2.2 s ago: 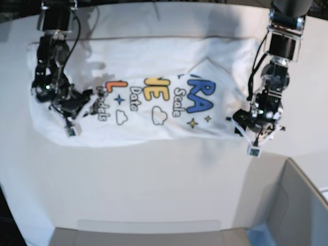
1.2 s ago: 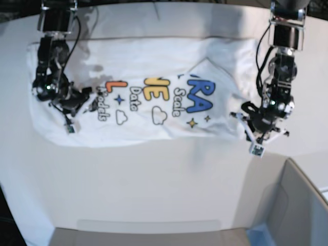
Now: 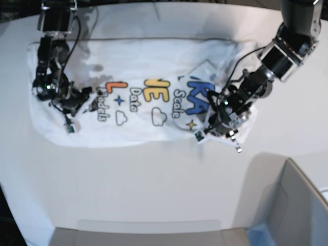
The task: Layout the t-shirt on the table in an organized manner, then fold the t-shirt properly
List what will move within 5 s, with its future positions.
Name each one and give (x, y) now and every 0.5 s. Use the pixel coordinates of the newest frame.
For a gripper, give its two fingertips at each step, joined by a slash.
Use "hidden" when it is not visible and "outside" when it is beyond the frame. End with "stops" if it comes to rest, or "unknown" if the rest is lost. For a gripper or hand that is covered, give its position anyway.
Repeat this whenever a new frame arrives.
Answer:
white printed t-shirt: (145, 91) (144, 91) (140, 84) (138, 82) (138, 82) (138, 82) (138, 82) (138, 82) (138, 82) (138, 82) (141, 84)
robot's left gripper: (216, 131)/(214, 127) (221, 133)/(221, 133) (209, 75)/(209, 74) (204, 76)/(204, 75) (210, 64)/(208, 61) (238, 88)/(235, 86) (221, 115)/(208, 104) (224, 114)/(212, 107) (235, 116)/(222, 111) (225, 112)/(213, 106) (212, 113)/(212, 113)

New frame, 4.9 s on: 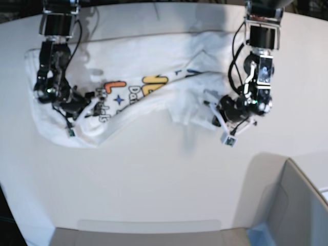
white printed t-shirt: (139, 83) (146, 86) (160, 96) (158, 96) (156, 96) (158, 95) (163, 94) stops
robot's left gripper: (212, 111)/(211, 111) (218, 136)/(217, 135) (246, 167)/(245, 167) (241, 162)/(240, 162) (241, 162)/(241, 162) (241, 157)/(240, 157) (241, 157)/(240, 157) (241, 156)/(240, 155) (241, 156)/(240, 155) (240, 152)/(239, 152) (240, 152)/(240, 152)
robot's right gripper: (96, 111)/(88, 111) (96, 111)/(88, 111) (88, 130)/(80, 131) (55, 147)/(48, 146) (60, 138)/(54, 137) (60, 131)/(59, 131) (85, 123)/(84, 124) (105, 111)/(104, 112) (103, 112)/(103, 113) (94, 126)/(87, 134) (99, 131)/(90, 139)

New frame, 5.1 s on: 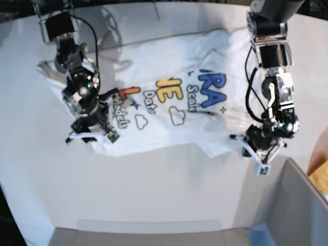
white printed t-shirt: (165, 93) (165, 93) (165, 93) (160, 94) (154, 96) (148, 95) (144, 90) (143, 85) (144, 81) (144, 78) (142, 77)
orange cloth: (321, 178) (319, 166) (319, 161) (319, 161) (319, 161) (319, 161) (319, 161) (319, 159) (320, 154) stops
robot's left gripper: (240, 152)/(239, 152) (236, 150)/(236, 150) (237, 150)/(236, 150) (236, 149)/(236, 149) (237, 149)/(236, 149) (239, 144)/(239, 143) (238, 124)/(237, 123) (247, 105)/(246, 105) (243, 97)/(242, 97) (247, 91)/(246, 91) (246, 88)/(245, 87)
robot's right gripper: (101, 133)/(91, 141) (99, 131)/(88, 135) (107, 127)/(100, 130) (87, 142)/(86, 142) (63, 154)/(62, 154) (51, 152)/(51, 152) (46, 148)/(46, 148) (41, 137)/(40, 137) (42, 122)/(41, 122) (37, 113)/(37, 114) (25, 116)/(25, 116)

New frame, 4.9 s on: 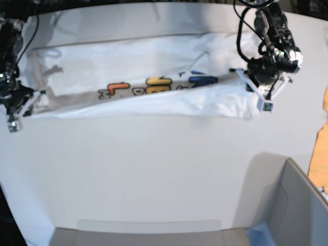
white printed t-shirt: (142, 77) (141, 77) (139, 77) (137, 77) (142, 74) (145, 69) (145, 68) (146, 66) (146, 64) stops
orange cloth: (320, 153) (320, 149) (320, 146) (320, 142) (322, 143) stops
robot's left gripper: (246, 87)/(245, 87) (246, 88)/(245, 88) (244, 86)/(244, 86) (245, 86)/(245, 86) (245, 82)/(245, 82) (244, 70)/(243, 70) (244, 68)/(243, 68) (244, 69)/(243, 68) (240, 68)/(239, 68) stops
robot's right gripper: (26, 114)/(26, 114) (25, 135)/(25, 135) (22, 151)/(21, 151) (20, 125)/(20, 125) (25, 101)/(25, 101) (27, 87)/(27, 87) (28, 81)/(28, 81) (22, 67)/(21, 67) (22, 69)/(21, 69) (11, 83)/(1, 83) (38, 85)/(27, 87)

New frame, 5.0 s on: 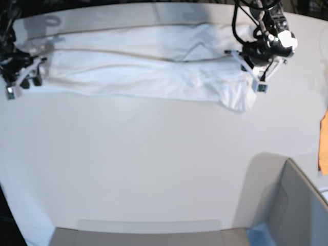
white printed t-shirt: (146, 63) (148, 69) (149, 71) (149, 72) (149, 81) (148, 92) (148, 97) (149, 101) stops
orange cloth: (323, 143) (323, 143) (323, 143) (324, 142) (327, 137) hidden hidden hidden hidden hidden hidden
robot's left gripper: (241, 67)/(240, 67) (242, 60)/(238, 59) (271, 65)/(267, 65) (219, 77)/(215, 76) (223, 94)/(220, 94) (234, 112)/(230, 112) (233, 114)/(230, 114) stops
robot's right gripper: (38, 85)/(27, 87) (67, 97)/(56, 100) (66, 101)/(55, 102) (66, 101)/(55, 102) (68, 115)/(58, 116) (63, 121)/(53, 122) (59, 112)/(48, 115) (45, 101)/(35, 101) (22, 128)/(12, 126) (28, 101)/(20, 98) (42, 107)/(34, 104)

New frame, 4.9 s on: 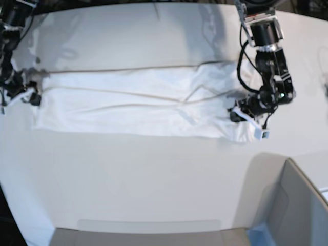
white printed t-shirt: (150, 101) (151, 101) (155, 102) (162, 101) (171, 100) stops
robot's left gripper: (234, 116)/(230, 116) (233, 115)/(230, 115) (238, 127)/(235, 127) (269, 95)/(266, 96) (270, 88)/(267, 89) (269, 88)/(266, 89) (266, 88)/(263, 88) (271, 93)/(262, 94) (239, 100)/(227, 101) (242, 97)/(231, 99) (234, 97)/(224, 98)
robot's right gripper: (36, 103)/(28, 100) (42, 109)/(41, 108) (40, 137)/(38, 137) (92, 137)/(90, 137) (131, 126)/(129, 127) (131, 117)/(128, 120) (162, 106)/(152, 117) (98, 114)/(94, 116) (97, 108)/(88, 113) stops

